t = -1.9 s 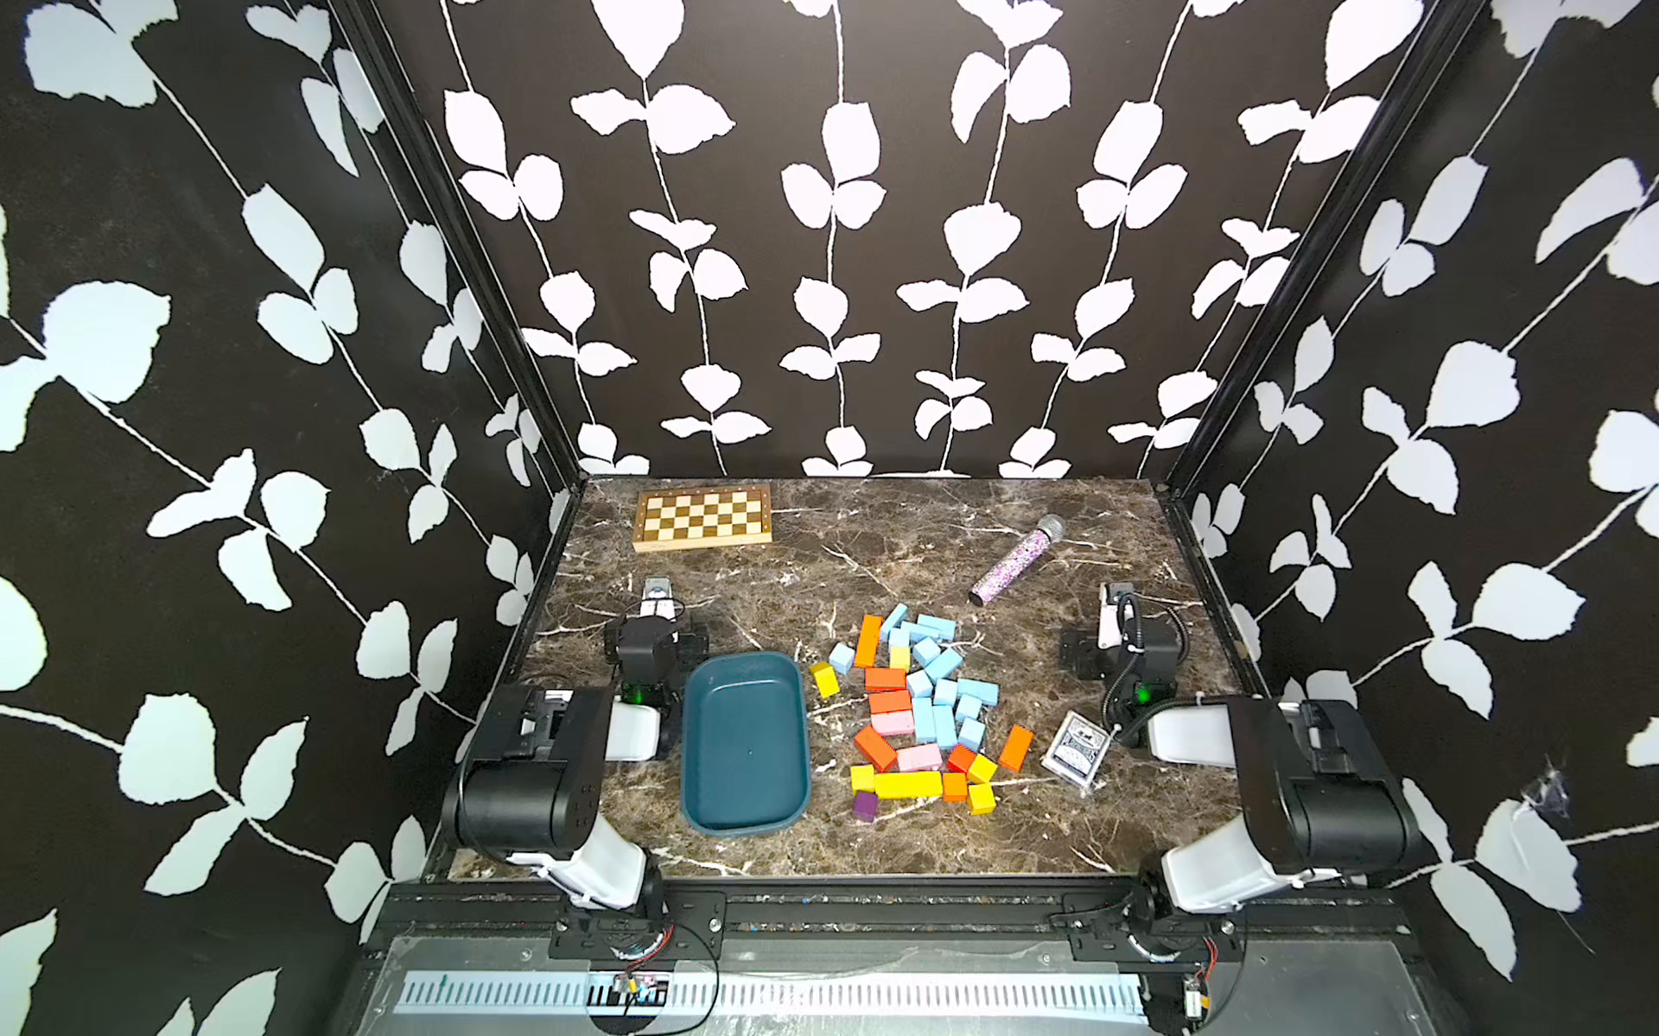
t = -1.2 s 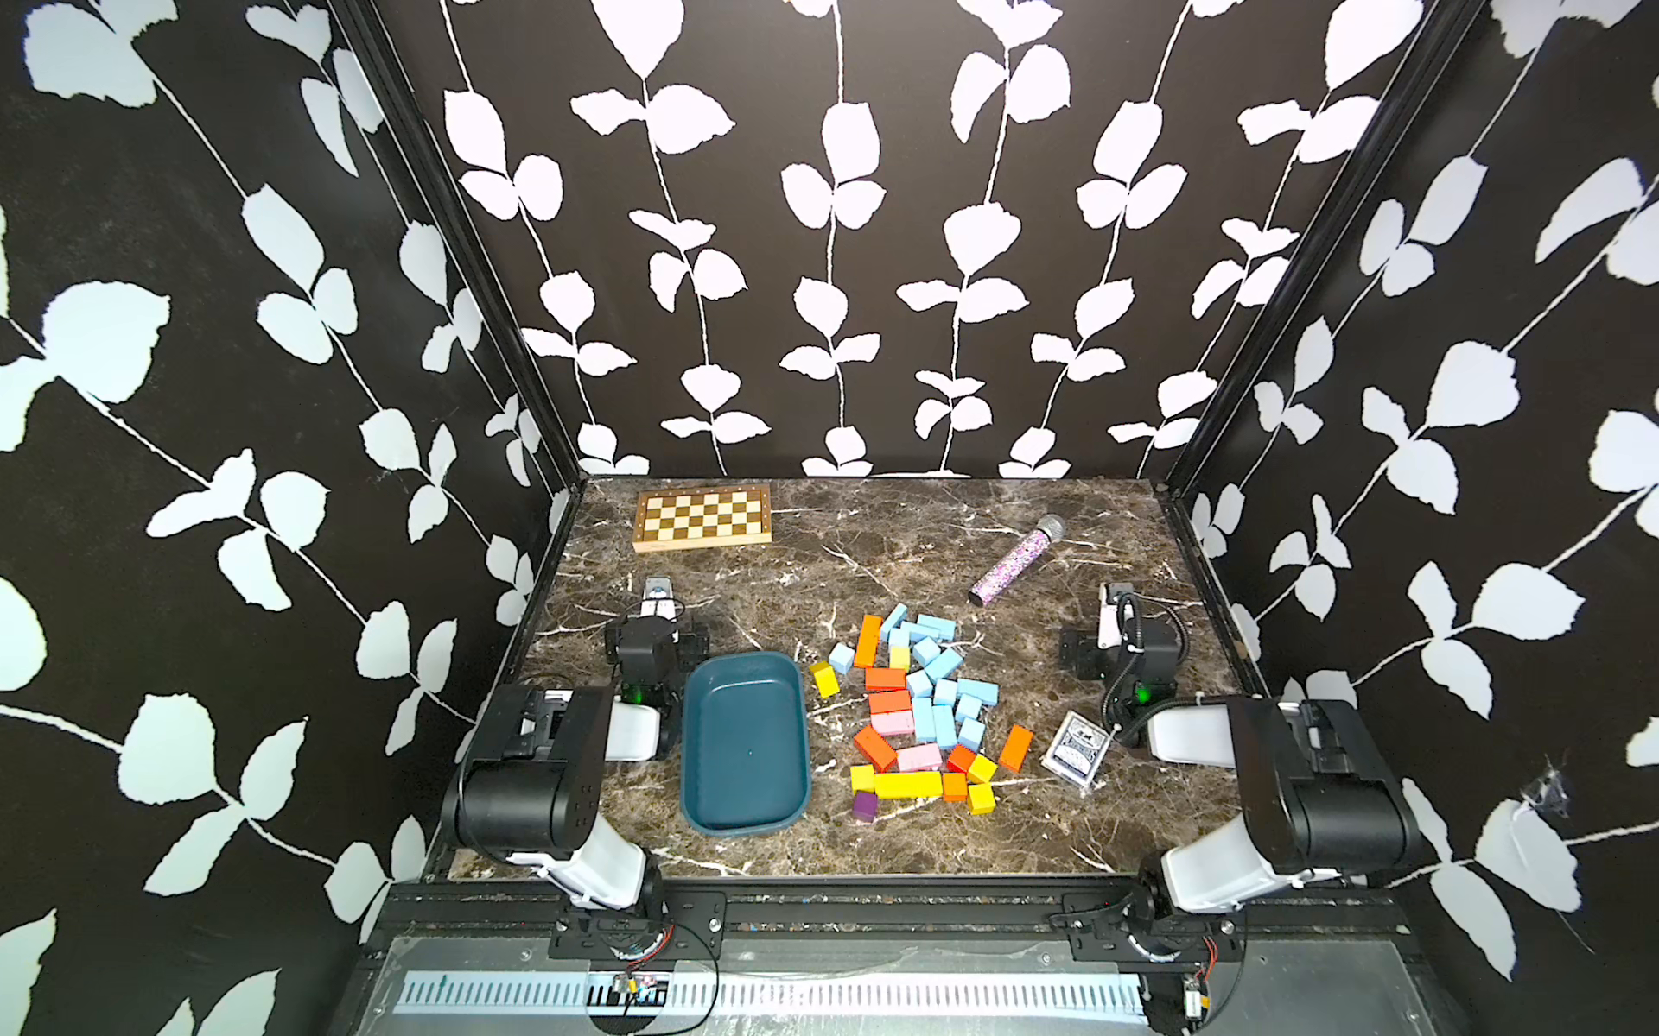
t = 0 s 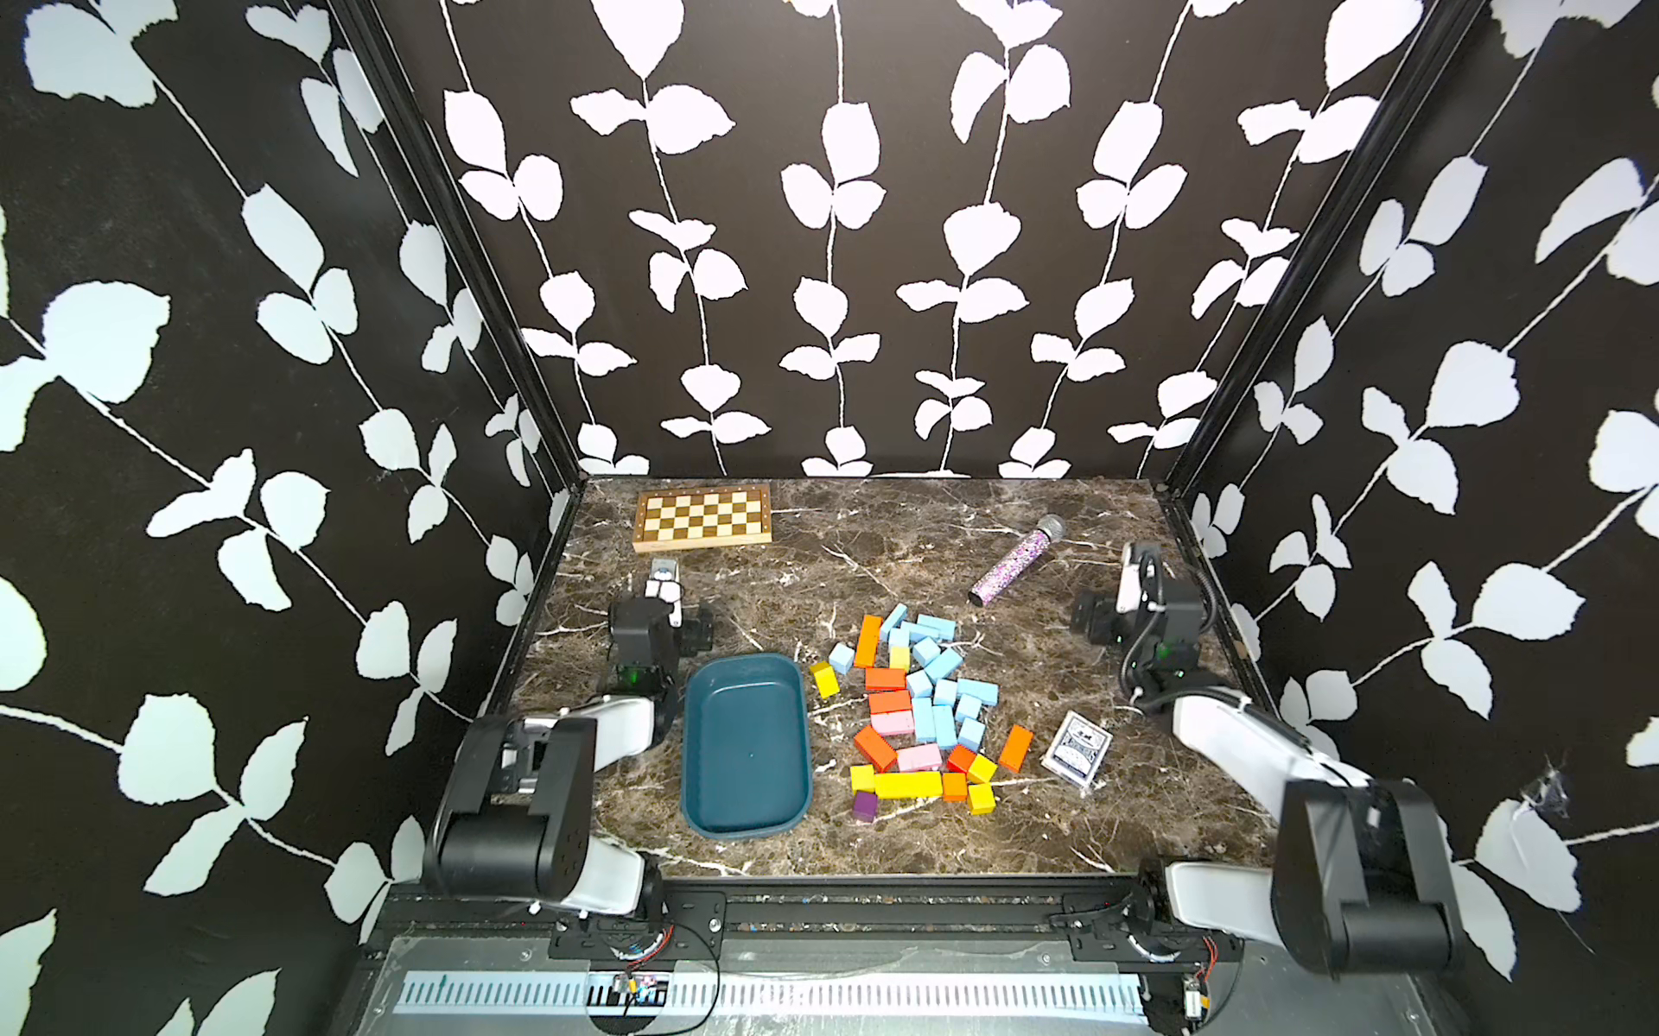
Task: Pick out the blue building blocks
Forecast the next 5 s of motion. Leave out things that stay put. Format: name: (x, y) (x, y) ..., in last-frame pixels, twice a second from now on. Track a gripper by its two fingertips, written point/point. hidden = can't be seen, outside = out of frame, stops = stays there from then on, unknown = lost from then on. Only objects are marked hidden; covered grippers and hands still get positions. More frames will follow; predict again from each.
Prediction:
teal plastic tray: (744, 743) (744, 743) (744, 743) (747, 732) (750, 685) stops
robot's left gripper: (637, 599)/(699, 602) (677, 536)/(734, 564) (737, 619)/(755, 676) (736, 620)/(751, 674) (737, 562)/(760, 611) (736, 545)/(775, 587) (729, 569)/(779, 592) (729, 579)/(780, 600) (729, 581)/(779, 603) (743, 573)/(788, 598) (747, 568)/(792, 593)
robot's right gripper: (1078, 588)/(1141, 593) (1008, 594)/(1069, 605) (972, 592)/(1027, 606) (965, 593)/(1017, 607) (962, 597)/(1009, 609) (965, 596)/(999, 605) (940, 602)/(968, 608) (897, 604)/(916, 611) (891, 607)/(899, 611) (894, 594)/(897, 596) (881, 577)/(902, 587)

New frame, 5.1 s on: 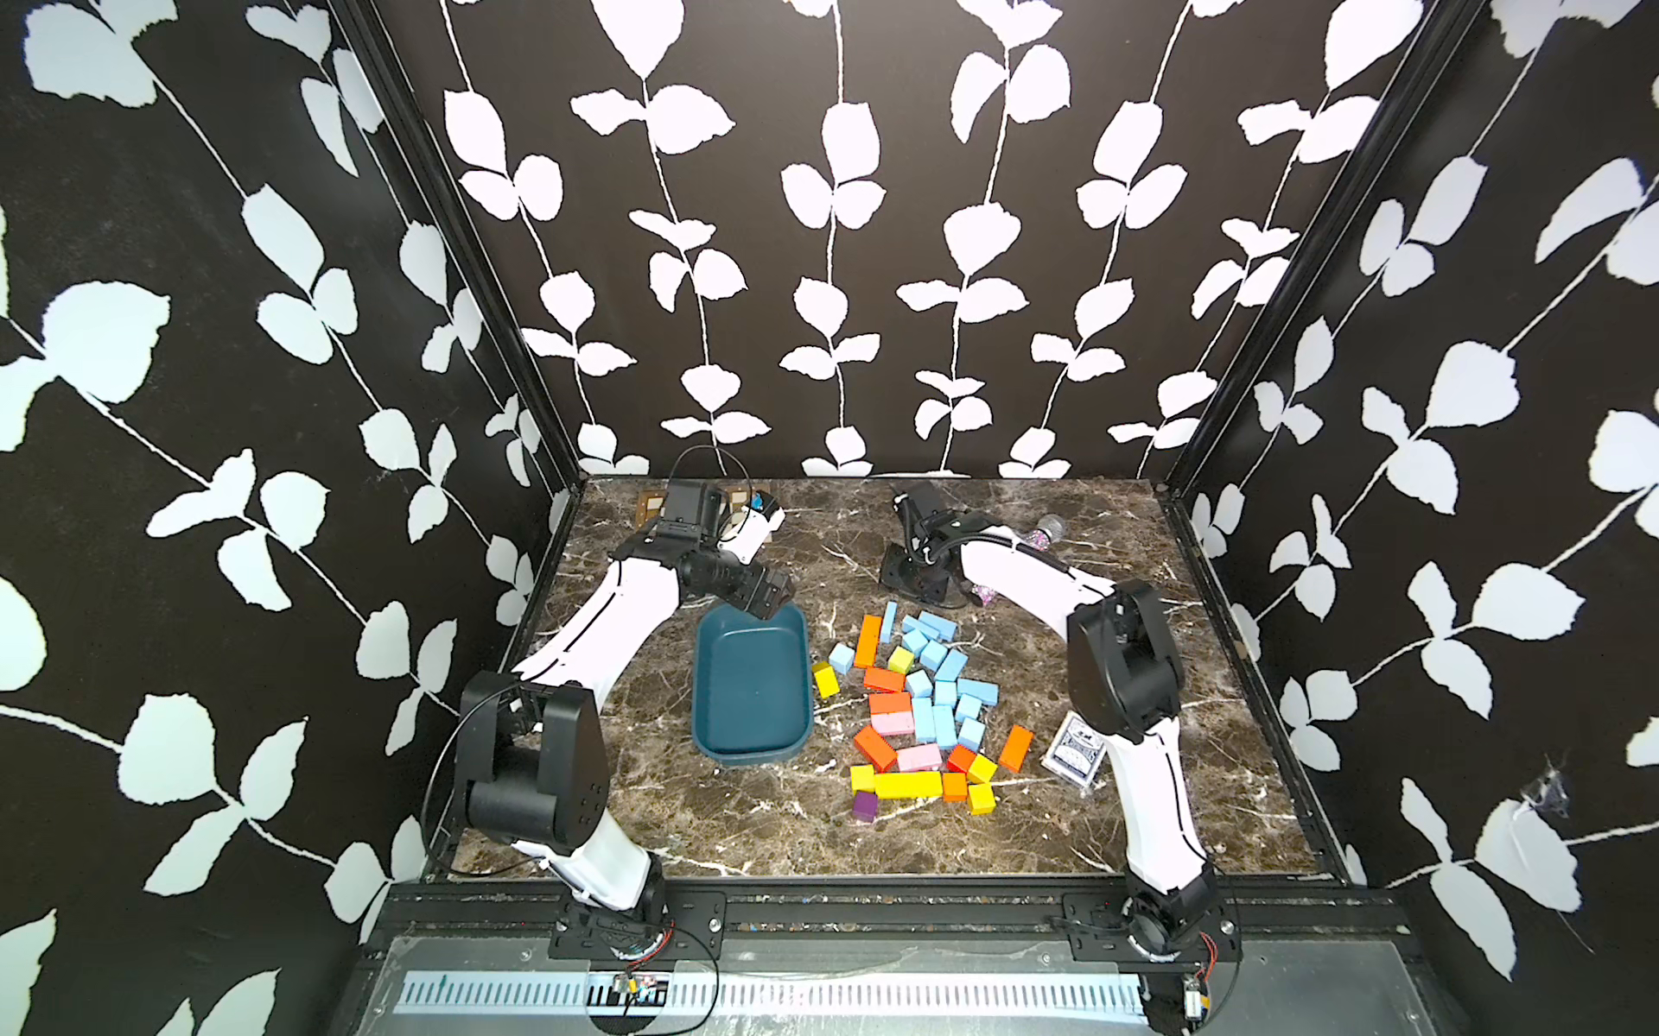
long light blue block: (889, 622) (889, 624) (894, 616) (861, 554) (845, 549) stops
robot's left gripper: (747, 567)/(792, 592) (747, 566)/(793, 591) (761, 563)/(800, 584) (821, 556)/(851, 565) (834, 555)/(854, 559) stops
robot's right gripper: (880, 584)/(901, 593) (884, 608)/(896, 613) (893, 594)/(898, 596) (864, 533)/(869, 537) (847, 528)/(851, 532) (847, 537)/(851, 540) stops

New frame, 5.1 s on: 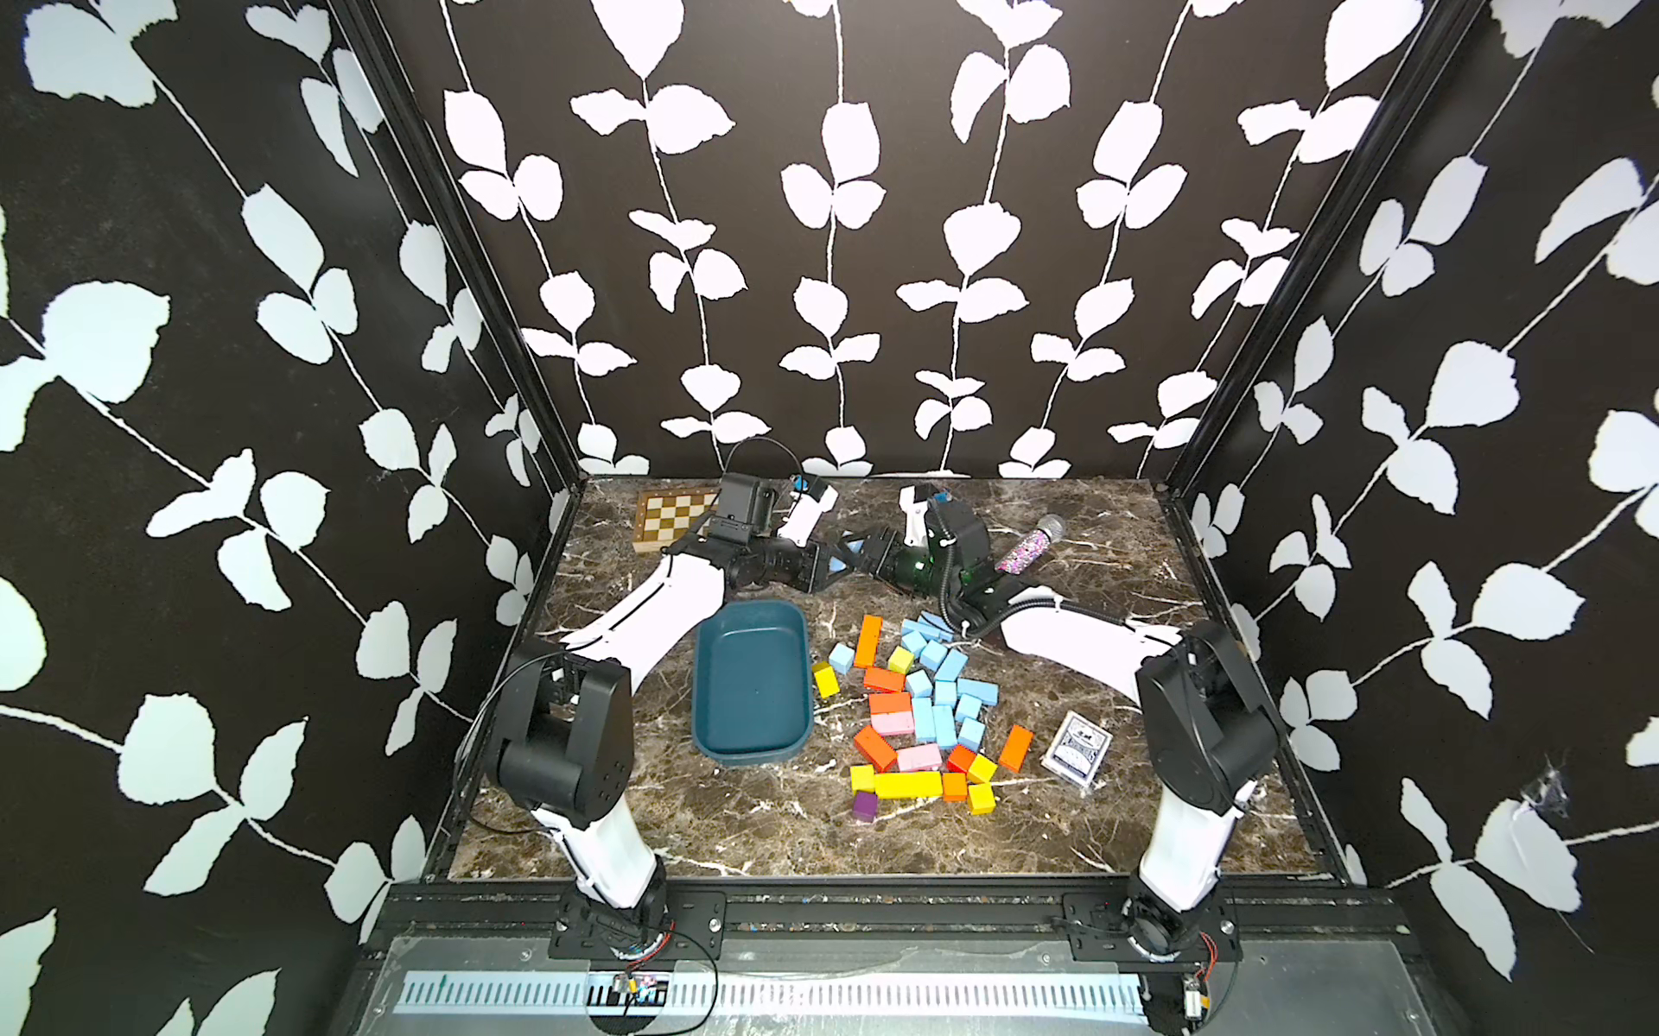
long light blue block: (840, 557) (791, 587) (778, 628) (786, 644) (791, 650) (795, 647) (802, 637) stops
robot's left gripper: (839, 562)/(851, 566) (772, 599)/(787, 599) (762, 657)/(777, 654) (780, 660)/(794, 657) (780, 658)/(803, 654) (776, 635)/(801, 632) (788, 600)/(812, 602) (804, 565)/(823, 584) (852, 630)/(848, 660) (855, 646)/(846, 676) (855, 644)/(847, 672)
robot's right gripper: (842, 542)/(859, 556) (862, 538)/(884, 552) (852, 551)/(873, 563) (853, 551)/(873, 564) (854, 560)/(875, 573) (857, 559)/(877, 572) (872, 556)/(892, 569) (899, 565)/(921, 578) (916, 592)/(938, 605) (929, 599)/(952, 612) (930, 599)/(952, 612)

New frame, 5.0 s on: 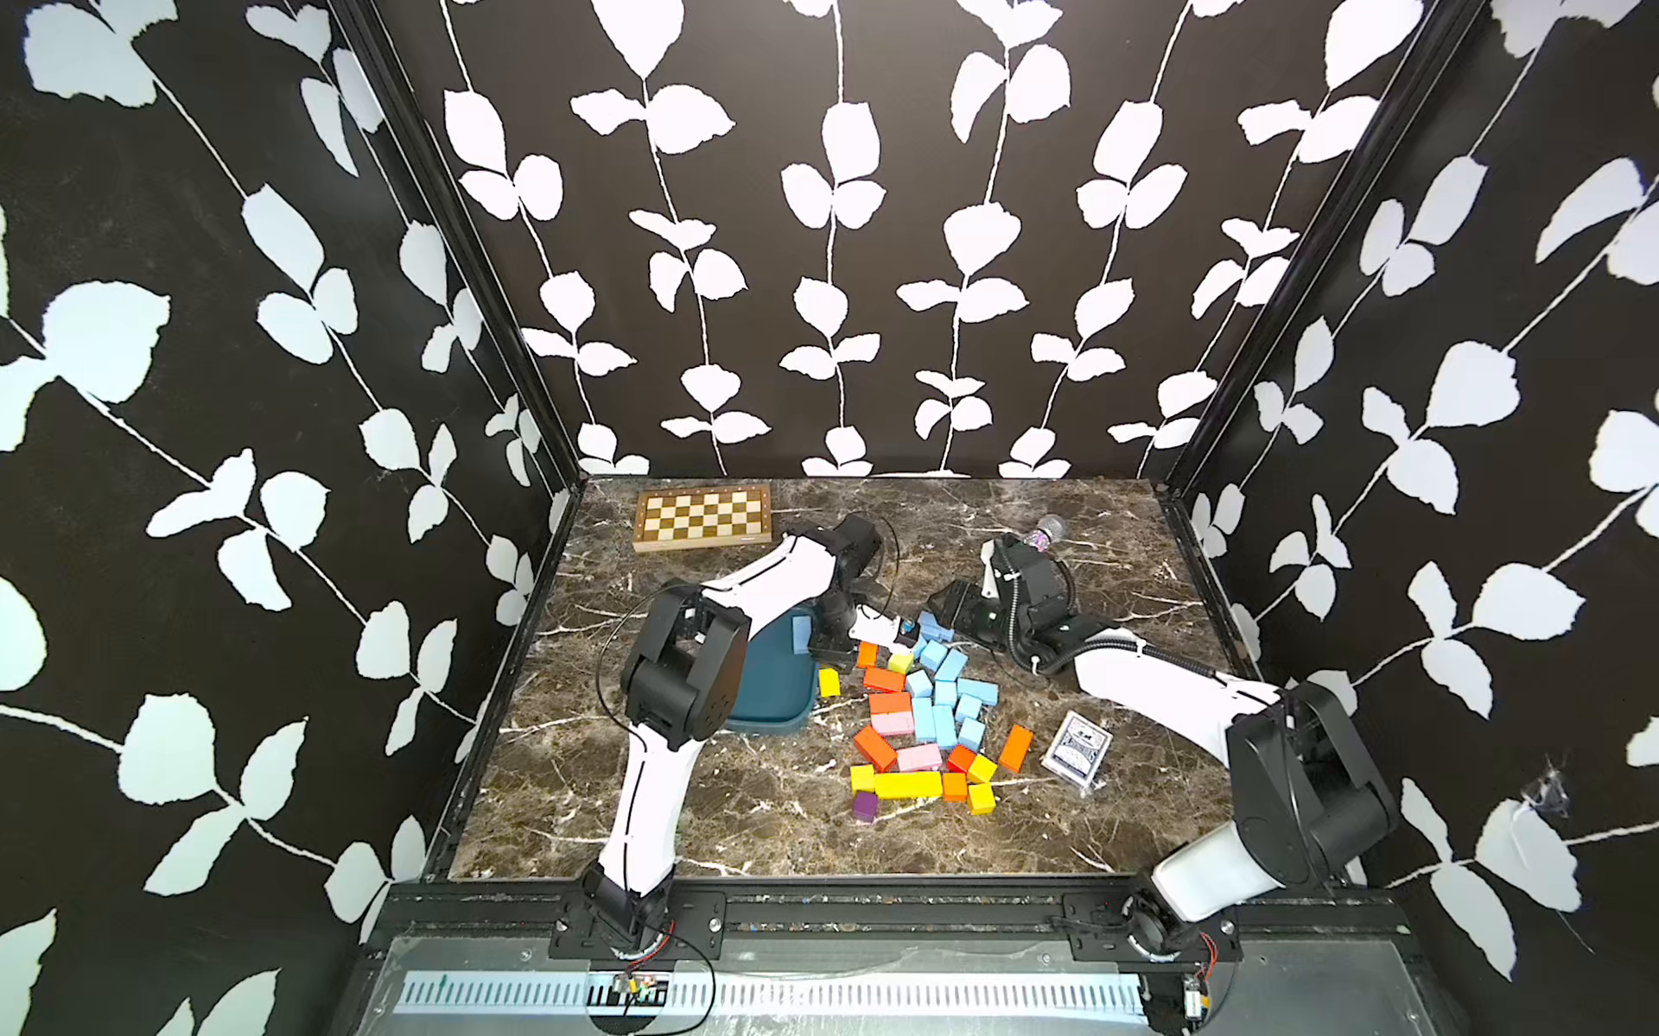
robot's left gripper: (854, 645)/(847, 672) (851, 655)/(848, 669) (844, 604)/(849, 619) (756, 603)/(771, 606) (766, 620)/(781, 621) (769, 620)/(792, 619) (776, 619)/(802, 616) (775, 588)/(806, 590) (855, 576)/(877, 596) (896, 625)/(915, 648) (896, 625)/(915, 647)
robot's right gripper: (930, 599)/(952, 612) (931, 600)/(951, 612) (903, 592)/(923, 603) (887, 590)/(907, 601) (888, 595)/(908, 606) (889, 596)/(908, 607) (889, 601)/(909, 612) (908, 601)/(931, 612) (967, 606)/(988, 621) (994, 615)/(1014, 632) (999, 609)/(1019, 626)

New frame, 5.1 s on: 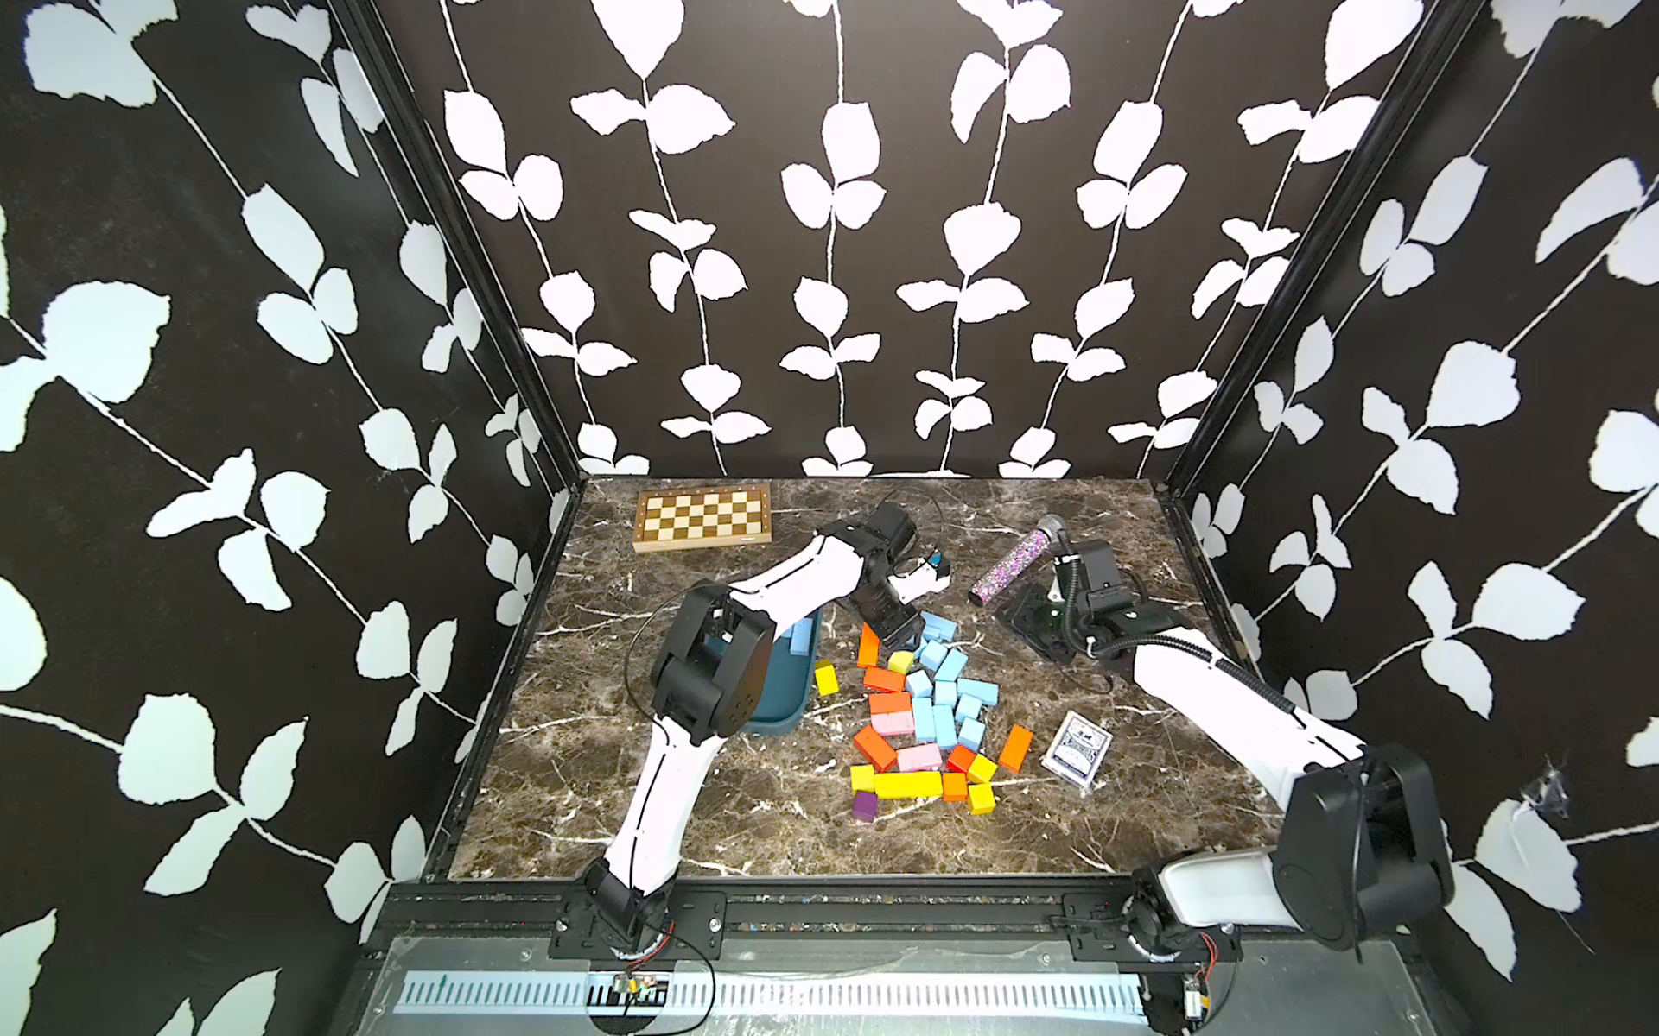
robot's left gripper: (897, 626)/(916, 647) (900, 637)/(918, 655) (908, 628)/(918, 637) (846, 598)/(859, 606) (757, 633)/(772, 635) (766, 640)/(781, 641) stops
robot's right gripper: (999, 609)/(1019, 627) (1002, 612)/(1021, 630) (1003, 614)/(1022, 631) (950, 608)/(970, 623) (911, 601)/(932, 613) stops

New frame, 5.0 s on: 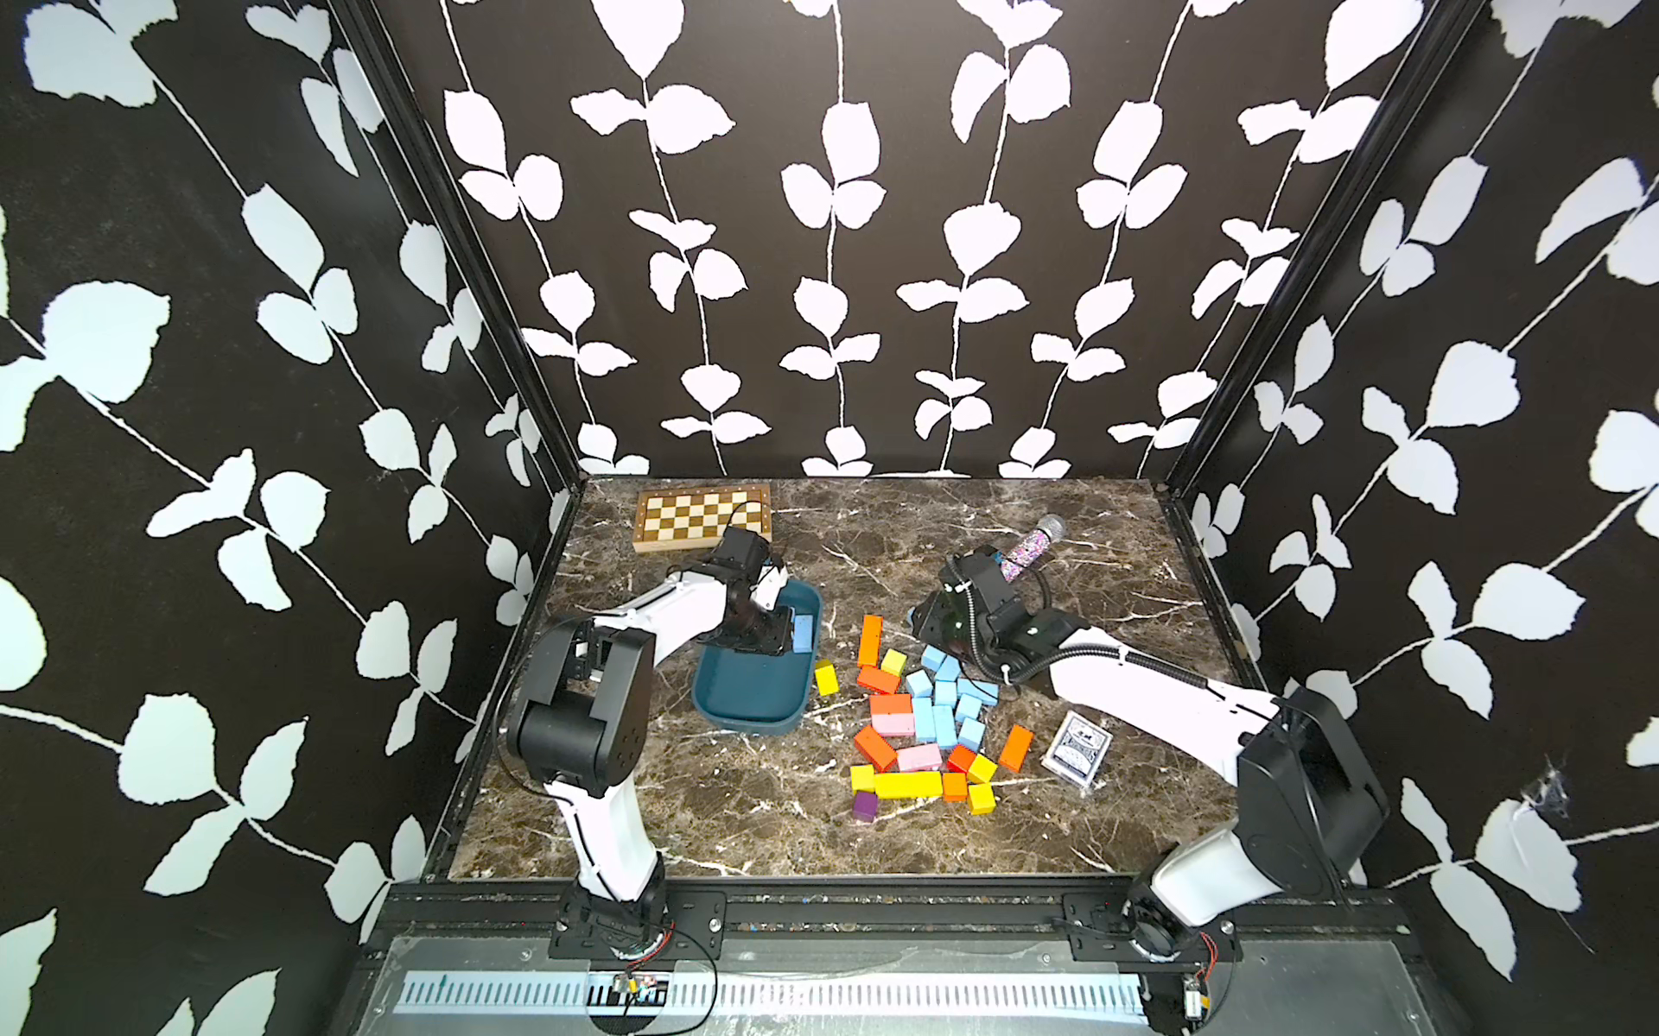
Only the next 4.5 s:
long light blue block: hidden (923, 624) (925, 624) (925, 624) hidden hidden hidden (827, 585) (773, 612) (754, 628)
robot's left gripper: (774, 645)/(791, 646) (768, 623)/(798, 627) (812, 578)/(835, 594) (904, 590)/(903, 616) (926, 602)/(919, 625) (928, 614)/(925, 622) (925, 618)/(924, 624) (842, 576)/(845, 580) (760, 617)/(765, 617) (745, 638)/(750, 637)
robot's right gripper: (914, 613)/(935, 625) (919, 611)/(942, 621) (939, 615)/(962, 625) (949, 614)/(972, 621) (964, 629)/(987, 637) (983, 640)/(1006, 650) (987, 637)/(1010, 647) (955, 612)/(976, 622) (905, 612)/(925, 620) (891, 622)/(911, 629)

